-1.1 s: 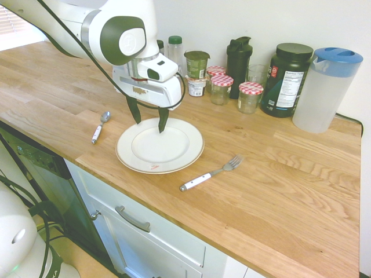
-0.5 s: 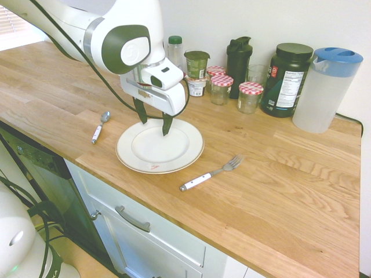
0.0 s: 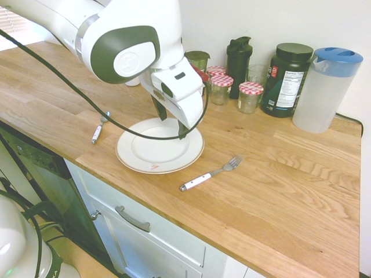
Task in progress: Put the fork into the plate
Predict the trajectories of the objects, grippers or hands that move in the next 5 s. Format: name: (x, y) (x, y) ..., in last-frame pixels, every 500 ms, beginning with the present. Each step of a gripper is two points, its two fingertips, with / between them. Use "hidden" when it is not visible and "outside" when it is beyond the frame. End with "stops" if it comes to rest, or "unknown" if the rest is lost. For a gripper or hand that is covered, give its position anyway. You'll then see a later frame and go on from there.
fork with white handle: (212, 173) (212, 173) (212, 173) (212, 173) (212, 173) (212, 173) (212, 174) (216, 174) (226, 175) (186, 138) (162, 122)
gripper: (182, 135)/(164, 118) (200, 150)/(187, 128) (211, 174)/(201, 147) (208, 187)/(198, 161) (209, 188)/(199, 163) (208, 185)/(201, 167) (205, 181)/(201, 171) (204, 177)/(203, 174) (217, 177)/(216, 174) (192, 125)/(190, 124) (151, 121)/(149, 120)

